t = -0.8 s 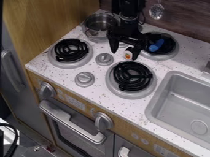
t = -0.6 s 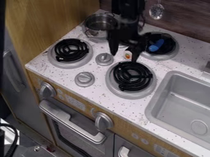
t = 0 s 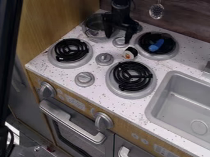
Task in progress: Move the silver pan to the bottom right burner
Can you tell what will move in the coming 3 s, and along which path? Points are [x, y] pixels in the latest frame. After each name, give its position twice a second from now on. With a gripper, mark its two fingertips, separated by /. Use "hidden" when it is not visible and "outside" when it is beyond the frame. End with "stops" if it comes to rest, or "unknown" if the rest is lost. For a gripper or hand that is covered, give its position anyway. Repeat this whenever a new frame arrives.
silver pan: [100, 26] [100, 26] [99, 26] [96, 26] [94, 27] [117, 45] [131, 56]
black robot gripper: [108, 38]/[127, 44] [101, 26]/[117, 31] [100, 30]/[114, 35] [104, 33]/[110, 36] [105, 33]/[108, 35] [128, 53]/[132, 56] [142, 66]/[146, 68]

